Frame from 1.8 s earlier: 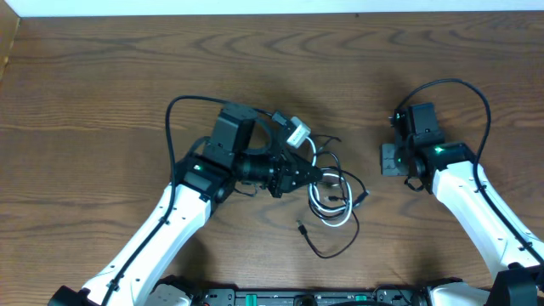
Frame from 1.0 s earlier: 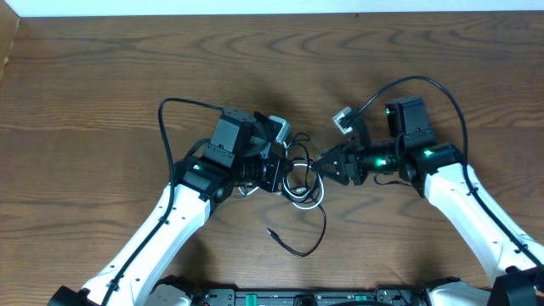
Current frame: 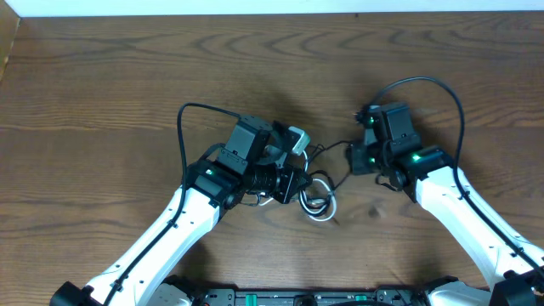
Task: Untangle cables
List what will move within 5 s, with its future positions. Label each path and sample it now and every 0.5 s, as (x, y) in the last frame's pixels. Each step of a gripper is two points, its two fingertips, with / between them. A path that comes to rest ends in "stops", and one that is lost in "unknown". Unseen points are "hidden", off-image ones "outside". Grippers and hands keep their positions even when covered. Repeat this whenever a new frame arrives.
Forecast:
white cable: (314, 196) (318, 194) (320, 192) (317, 184) (317, 182) (316, 178) (320, 170) (319, 166) stops
thick black cable: (330, 185) (336, 182) (340, 179) (335, 178) (336, 177) (337, 177) (342, 173) stops
thin black cable: (314, 178) (315, 178) (315, 178) (311, 173) (311, 173) (311, 173) (309, 167) (308, 166) stops
robot's left gripper: (310, 180)/(311, 181) (310, 183)/(311, 183) (315, 173)/(316, 173) (311, 167)/(312, 168) (317, 166)/(318, 167) (305, 158)/(328, 168) (278, 174)/(305, 180) (282, 166)/(298, 168) (284, 171)/(304, 167) (286, 174)/(304, 166) (300, 178)/(303, 176)
robot's right gripper: (349, 152)/(359, 151) (426, 155)/(442, 160) (390, 151)/(413, 155) (332, 173)/(348, 164) (332, 173)/(337, 169) (336, 171)/(336, 171) (336, 164)/(336, 164) (333, 161)/(333, 161) (326, 156)/(326, 156) (321, 155)/(321, 155) (321, 156)/(321, 156)

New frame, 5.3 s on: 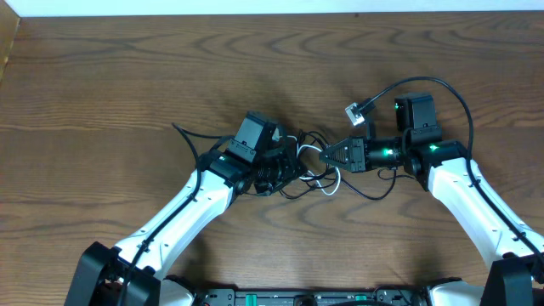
white cable: (314, 166) (316, 166) (317, 168) (318, 168) (314, 168) (307, 153) (305, 150) (306, 154) (310, 155) (318, 157) (324, 151)
thick black cable: (343, 169) (343, 169) (344, 169) (344, 170) (343, 172) (335, 168) (331, 169) (331, 171) (335, 172) (342, 175) (343, 175)
thin black cable: (303, 167) (304, 168) (304, 169) (304, 169) (302, 169) (295, 156) (295, 153) (298, 155) (302, 154) (309, 154) (318, 159)
robot's left gripper: (295, 175)/(306, 169) (305, 176)/(316, 169) (307, 182)/(319, 174) (304, 184)/(317, 176) (303, 175)/(304, 174) (276, 155)/(277, 154) (296, 148)/(297, 147) (292, 153)/(294, 152) (281, 152)/(282, 151) (305, 153)/(306, 153) (313, 152)/(314, 152)
robot's right gripper: (321, 156)/(321, 156) (321, 156)/(321, 156) (321, 156)/(321, 156) (321, 156)/(321, 156) (322, 158)/(322, 158) (347, 189)/(347, 189) (343, 176)/(351, 177) (326, 168)/(336, 170) (335, 180)/(348, 183) (335, 176)/(348, 179) (350, 176)/(350, 176)

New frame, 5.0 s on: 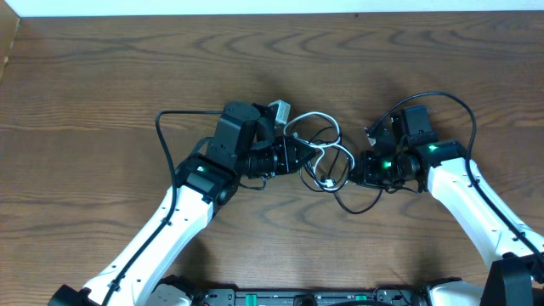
white cable: (324, 151) (298, 164) (314, 161) (330, 167) (327, 171) (321, 169) (315, 167) (311, 167) (295, 167) (318, 173) (300, 176)
thick black cable: (343, 175) (330, 178) (335, 179) (339, 180) (337, 182) (335, 186) (333, 189) (334, 190) (326, 184) (308, 164) (290, 156)
thin black cable: (318, 159) (298, 158) (307, 161) (320, 162) (318, 163) (310, 166) (304, 170) (300, 173) (289, 167) (271, 167) (258, 164)
robot's left gripper: (313, 152)/(314, 152) (288, 160)/(289, 160) (303, 157)/(305, 157) (319, 154)/(320, 154) (302, 133)/(303, 132) (283, 153)/(293, 151) (284, 159)/(296, 162) (287, 163)/(301, 168) (248, 159)/(261, 162) (235, 154)/(237, 154) (216, 138)/(218, 138)
robot's right gripper: (350, 176)/(350, 176) (338, 179)/(343, 181) (333, 176)/(344, 179) (339, 177)/(339, 177) (357, 185)/(357, 185) (334, 176)/(334, 176) (320, 172)/(320, 172) (317, 172)/(317, 172) (321, 175)/(321, 175) (378, 187)/(378, 187) (416, 186)/(416, 186)

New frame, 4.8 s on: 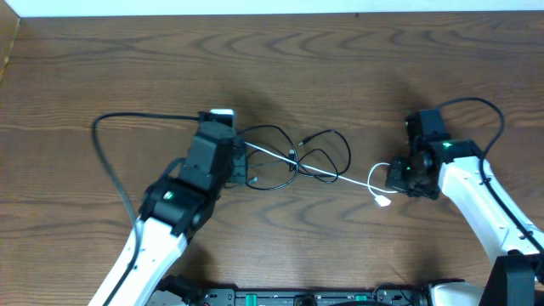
white cable: (327, 174) (259, 179) (287, 170) (310, 174) (330, 187) (339, 176) (352, 158) (360, 160) (360, 163) (361, 160) (363, 158)
thick black cable: (303, 158) (272, 153) (294, 153) (315, 158) (337, 157) (351, 133) (371, 101) (391, 100) (406, 122) (406, 168) (406, 178)
thin black cable: (270, 167) (241, 159) (281, 171) (310, 185) (323, 178) (321, 149) (328, 133) (341, 139) (344, 142) (349, 144) (351, 143)
robot's left gripper: (230, 145)/(232, 145) (192, 134)/(194, 134) (258, 127)/(259, 128) (315, 155)/(315, 156) (314, 163)/(318, 168) (285, 158)/(294, 161) (281, 156)/(294, 160) (284, 145)/(307, 154) (285, 147)/(307, 156) (285, 150)/(307, 159) (284, 153)/(306, 161)
robot's right gripper: (400, 185)/(400, 185) (445, 190)/(445, 190) (405, 161)/(409, 163) (338, 170)/(347, 161) (368, 168)/(368, 168) (359, 140)/(359, 140) (391, 70)/(391, 70) (422, 45)/(422, 45) (482, 74)/(482, 74) (512, 137)/(512, 137) (474, 144)/(504, 167)

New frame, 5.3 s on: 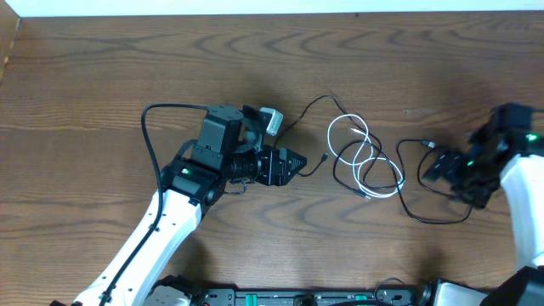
thick black cable: (405, 184) (405, 184) (400, 181) (396, 165) (431, 108) (470, 98) (501, 115) (519, 171) (536, 188) (539, 191) (539, 192)
thin black cable: (353, 143) (353, 143) (352, 142) (351, 141) (356, 137) (366, 136) (372, 133) stops
robot's right gripper: (426, 175)/(455, 194) (418, 209)/(445, 231) (426, 212)/(434, 226) (425, 189)/(425, 189) (475, 62)/(475, 62) outside outside outside outside (488, 79)/(526, 98) (428, 110)/(462, 117)

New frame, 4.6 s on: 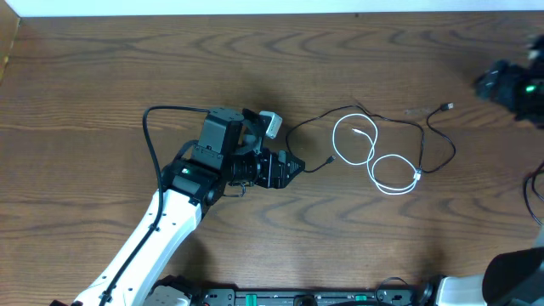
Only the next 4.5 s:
white cable: (374, 156) (374, 156) (374, 156) (373, 156) (372, 156) (372, 156) (371, 156) (367, 158) (364, 158) (361, 157)
thin black cable: (372, 133) (372, 133) (372, 133) (371, 133) (369, 131) (368, 130) (367, 130) (349, 135) (350, 131) (358, 124)
robot's right gripper: (470, 85)/(507, 100) (418, 117)/(452, 122) (393, 144)/(422, 144) (381, 156)/(382, 156) (353, 159)/(363, 158) (404, 124)/(424, 127) (404, 143)/(417, 145) (373, 149)/(373, 149) (365, 132)/(365, 132) (412, 93)/(412, 93)

